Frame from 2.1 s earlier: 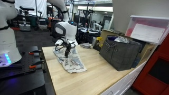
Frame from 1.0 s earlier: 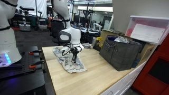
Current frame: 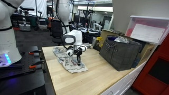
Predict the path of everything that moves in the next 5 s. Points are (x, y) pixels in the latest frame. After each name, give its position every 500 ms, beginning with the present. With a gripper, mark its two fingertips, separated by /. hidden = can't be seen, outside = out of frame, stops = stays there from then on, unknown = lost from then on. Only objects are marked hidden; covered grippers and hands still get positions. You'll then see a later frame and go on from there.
patterned towel: (71, 60) (72, 59) (73, 58) (75, 57) (76, 58) (75, 57) (74, 56) stops
gripper: (79, 65)/(79, 65) (82, 63)/(82, 63) (84, 60)/(84, 60) (89, 60)/(89, 60) (93, 63)/(93, 63) (86, 59)/(85, 58) (81, 57)/(81, 53) (74, 57)/(77, 52) (67, 59)/(72, 53) (65, 65)/(69, 59) (69, 64)/(73, 58)

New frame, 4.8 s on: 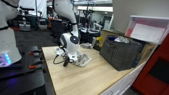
patterned towel: (73, 56) (73, 56) (73, 56) (73, 56) (73, 57) (72, 58) (72, 59) stops
gripper: (66, 65)/(71, 59) (70, 63)/(74, 57) (72, 62)/(74, 58) (73, 59)/(73, 59) (72, 60)/(72, 60) (71, 65)/(71, 64) (69, 60)/(72, 58) (69, 53)/(73, 50) (72, 50)/(74, 46) (74, 52)/(75, 47) (79, 54)/(80, 50)

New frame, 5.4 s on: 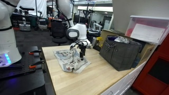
patterned towel: (71, 60) (71, 60) (71, 60) (71, 60) (73, 60) (75, 60) (77, 61) stops
gripper: (83, 60)/(84, 56) (87, 62)/(88, 60) (88, 63)/(88, 61) (87, 66)/(87, 64) (90, 65)/(90, 64) (97, 64)/(97, 64) (103, 65)/(103, 65) (102, 66)/(102, 65) (95, 66)/(97, 62) (87, 70)/(90, 66) (80, 69)/(84, 64)

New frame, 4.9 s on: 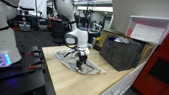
gripper: (80, 70)/(85, 64) (74, 73)/(80, 67) (75, 70)/(80, 64) (76, 67)/(81, 61) (78, 67)/(83, 60) (77, 67)/(81, 61) (76, 67)/(80, 61) (75, 70)/(80, 64) (73, 74)/(77, 68) (66, 77)/(72, 71) (71, 71)/(77, 66)

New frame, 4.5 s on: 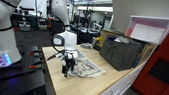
gripper: (66, 77)/(72, 71) (71, 71)/(77, 66) (77, 66)/(82, 62) (76, 56)/(79, 52) (71, 55)/(72, 53) (67, 55)/(67, 55) (62, 55)/(62, 55) (62, 55)/(62, 55) (60, 57)/(60, 57) (61, 51)/(61, 51) (70, 47)/(70, 46)

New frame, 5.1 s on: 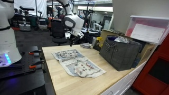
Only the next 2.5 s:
gripper: (71, 46)/(71, 46) (72, 45)/(72, 45) (70, 44)/(70, 41) (70, 45)/(68, 41) stops

